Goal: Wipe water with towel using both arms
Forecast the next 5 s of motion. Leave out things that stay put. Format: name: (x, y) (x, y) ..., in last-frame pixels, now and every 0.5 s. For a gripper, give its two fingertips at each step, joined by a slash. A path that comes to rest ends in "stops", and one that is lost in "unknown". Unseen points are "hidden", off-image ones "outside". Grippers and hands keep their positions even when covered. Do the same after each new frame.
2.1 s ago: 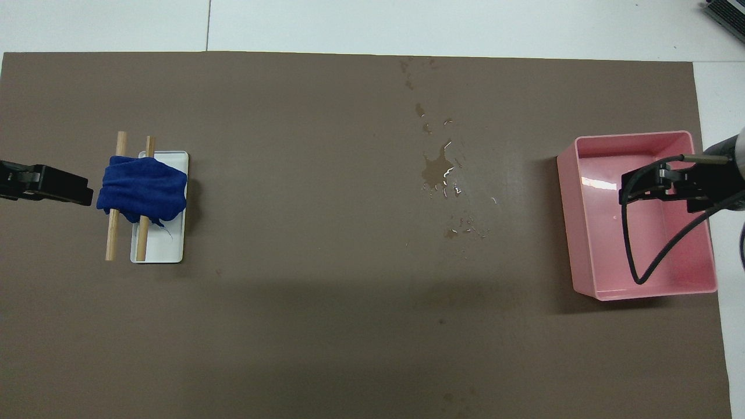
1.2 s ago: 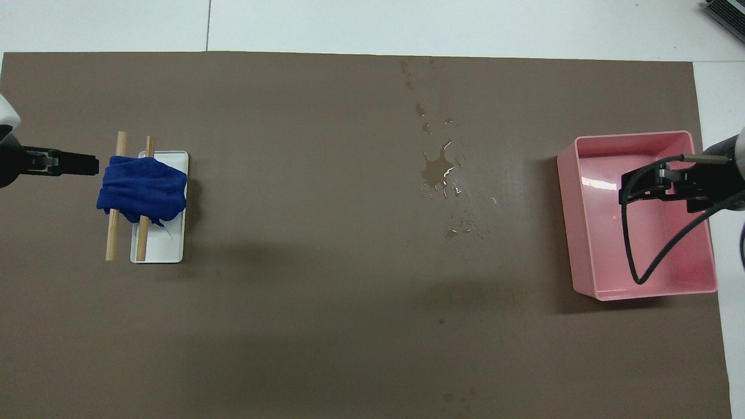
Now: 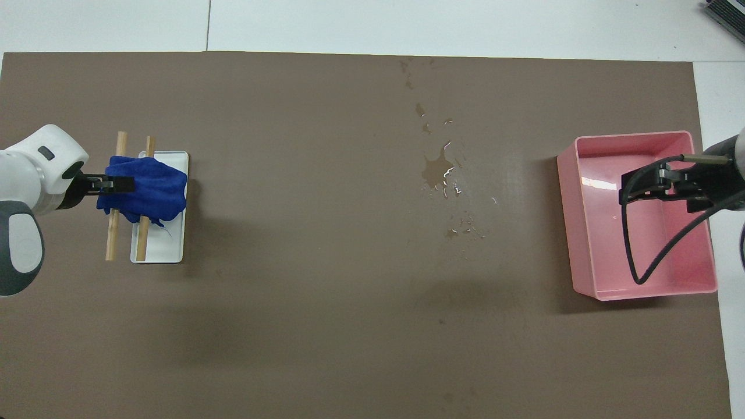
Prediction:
blue towel: (142, 190) (143, 189) (143, 189) (143, 188) (143, 187) (142, 186) (135, 181) (152, 179) (337, 196) (407, 188) (441, 196)
robot's left gripper: (129, 181)/(86, 182) (130, 179)/(105, 182) (121, 179)/(108, 181) (122, 179)/(109, 181) (125, 176)/(101, 180) (114, 174)/(107, 175) (111, 167)/(105, 168) (187, 158)/(183, 163) (311, 168)/(311, 177) (390, 169)/(392, 178) (416, 174)/(419, 183)
robot's right gripper: (688, 205)/(623, 198) (688, 205)/(623, 198) (688, 205)/(623, 198) (688, 205)/(623, 198) (688, 205)/(623, 198) (688, 205)/(623, 198) (688, 205)/(623, 198) (688, 205)/(623, 198) (688, 205)/(624, 198) (640, 204)/(584, 181) (568, 214)/(531, 163)

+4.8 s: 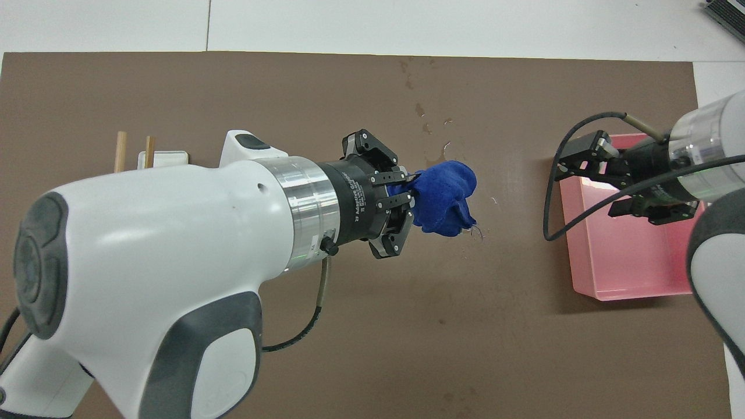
blue towel: (441, 198) (453, 197) (469, 202) (473, 206) (469, 194) (464, 132) (458, 102) (441, 101) (422, 124) (429, 151) (436, 182)
robot's left gripper: (416, 174)/(418, 183) (428, 178)/(431, 187) (458, 190)/(461, 200) (465, 198)/(468, 207) (445, 166)/(458, 215) (338, 114)/(329, 182) (230, 134)/(190, 179) (121, 176)/(58, 187) (96, 193)/(30, 191) (87, 203)/(19, 200) (90, 200)/(23, 196)
robot's right gripper: (587, 211)/(541, 171) (530, 220)/(507, 160) (486, 235)/(467, 177) (469, 214)/(464, 198) (468, 195)/(465, 184) (468, 125)/(466, 115) (462, 90)/(460, 83) (441, 96)/(437, 90) (423, 116)/(420, 111) (432, 148)/(428, 143) (438, 194)/(433, 189)

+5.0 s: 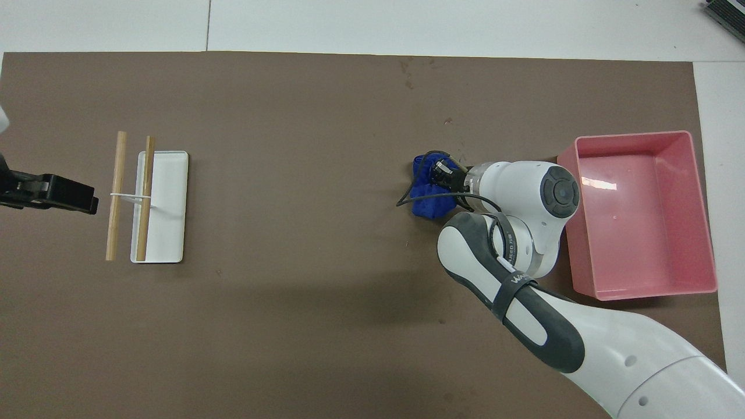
blue towel: (436, 185) (449, 229) (473, 233) (522, 248) (643, 237) (651, 235) (622, 242) stops
robot's right gripper: (439, 198)/(434, 194) (452, 227)/(446, 223) (479, 231)/(473, 228) (518, 243)/(512, 240) (638, 231)/(630, 228) (651, 229)/(643, 227) (638, 234)/(619, 229) (697, 215)/(645, 207) (722, 186)/(655, 177) (689, 191)/(623, 182) (689, 198)/(622, 188)

